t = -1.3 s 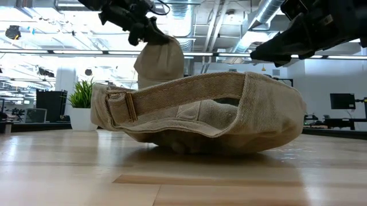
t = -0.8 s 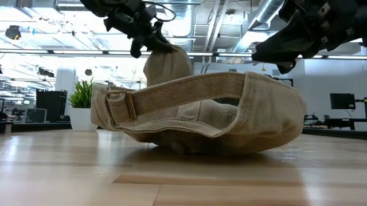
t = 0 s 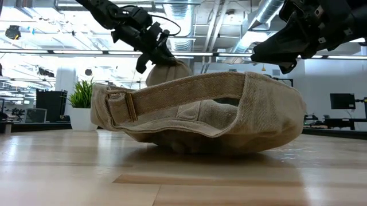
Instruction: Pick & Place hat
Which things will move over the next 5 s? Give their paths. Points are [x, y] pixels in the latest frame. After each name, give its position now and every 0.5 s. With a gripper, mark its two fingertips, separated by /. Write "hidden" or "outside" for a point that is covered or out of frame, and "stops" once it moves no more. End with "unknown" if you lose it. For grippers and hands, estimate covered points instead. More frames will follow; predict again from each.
tan baseball cap: [168, 92] [168, 94] [168, 96] [169, 98] [168, 98] [169, 98] [169, 98] [169, 100] [169, 103] stops
robot's left gripper: [176, 63]/[175, 64] [177, 61]/[176, 62] [177, 61]/[176, 62] [175, 68]/[174, 70] [175, 70]/[174, 72] [176, 69]/[174, 71] [176, 68]/[175, 71] [176, 68]/[173, 74] [173, 69]/[169, 76] [165, 37]/[166, 42] [154, 26]/[153, 25]
robot's right gripper: [253, 52]/[250, 59] [253, 52]/[250, 59] [253, 52]/[251, 59] [253, 53]/[251, 59] [250, 57]/[249, 62] [253, 77]/[254, 78] [253, 77]/[254, 79] [253, 77]/[254, 79] [253, 77]/[254, 79] [253, 77]/[254, 79] [257, 79]/[254, 79]

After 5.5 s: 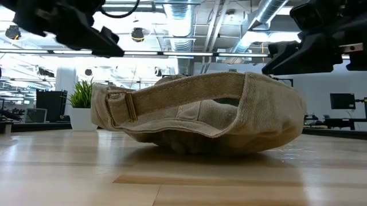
tan baseball cap: [200, 113] [200, 113] [200, 113] [200, 113] [200, 113] [200, 113] [206, 88] [214, 53] [193, 17] [174, 0] hidden
robot's left gripper: [124, 54]/[113, 50] [104, 39]/[85, 32] [135, 78]/[124, 91] [146, 82]/[134, 98] [165, 92]/[154, 108] [162, 99]/[148, 115] [157, 105]/[155, 107] [176, 79]/[176, 79] [150, 10]/[149, 9] outside outside
robot's right gripper: [271, 74]/[262, 73] [271, 73]/[262, 73] [271, 73]/[262, 73] [271, 73]/[262, 73] [271, 73]/[262, 73] [271, 73]/[262, 73] [271, 73]/[262, 73] [271, 74]/[262, 73] [271, 71]/[262, 72] [258, 40]/[253, 49] [255, 5]/[249, 16]

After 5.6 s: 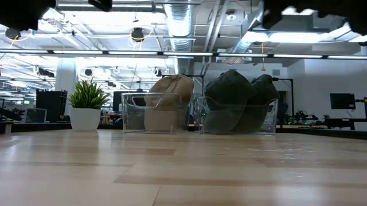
tan baseball cap: hidden hidden hidden hidden hidden hidden hidden [161, 0] [164, 0] [173, 0] [178, 7]
robot's left gripper: outside outside outside outside outside outside outside outside outside [120, 32]/[109, 22] outside
robot's right gripper: outside outside outside outside outside outside outside outside outside outside [217, 14]/[217, 14]

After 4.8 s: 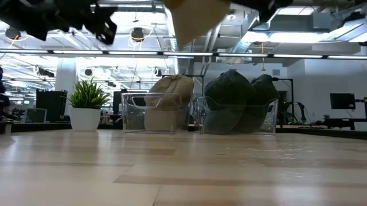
tan baseball cap: [181, 0] [173, 19] [168, 29] [167, 29] [167, 29] [168, 30] [163, 38] [145, 53] [156, 42] [158, 40] [158, 49]
robot's left gripper: [116, 10]/outside outside [122, 10]/[113, 8] [118, 8]/[108, 5] outside outside outside outside outside outside [154, 10]/[154, 10]
robot's right gripper: outside [211, 36]/[211, 37] [212, 36]/[212, 36] [210, 36]/[210, 36] [209, 33]/[209, 34] [209, 33]/[209, 34] [210, 32]/[209, 35] [217, 47]/[216, 55] [218, 46]/[216, 59] [220, 52]/[218, 61] [217, 53]/[216, 61]

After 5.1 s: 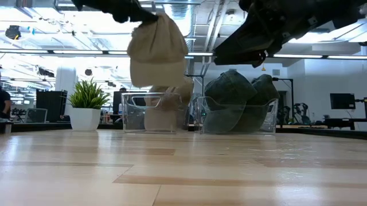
tan baseball cap: [158, 50] [164, 67] [163, 73] [162, 83] [162, 95] [162, 98] stops
robot's left gripper: [157, 18]/[157, 18] [161, 38]/[161, 38] [160, 44]/[160, 44] [163, 49]/[162, 49] [165, 62]/[164, 64] [161, 67]/[160, 69] [157, 58]/[157, 59] [134, 22]/[134, 16] [103, 35]/[100, 27] [94, 40]/[88, 31] [94, 46]/[87, 38]
robot's right gripper: [216, 54]/[215, 62] [214, 56]/[214, 63] [214, 56]/[214, 63] [218, 54]/[217, 63] [220, 56]/[218, 64] [219, 55]/[218, 64] [220, 56]/[218, 64] [222, 64]/[220, 70] [230, 26]/[230, 33] [278, 28]/[272, 37] [293, 43]/[286, 50]

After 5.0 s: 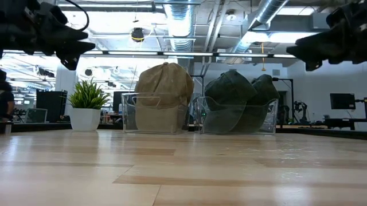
robot's left gripper: [94, 46]/[87, 38] [98, 51]/[94, 45] [101, 63]/[97, 57] [101, 72]/[98, 66] [91, 57]/[82, 49] [64, 15]/[44, 2] [50, 6]/outside [52, 13]/outside [53, 24]/[30, 10] stops
robot's right gripper: [293, 43]/[286, 50] [288, 55]/[282, 61] stops

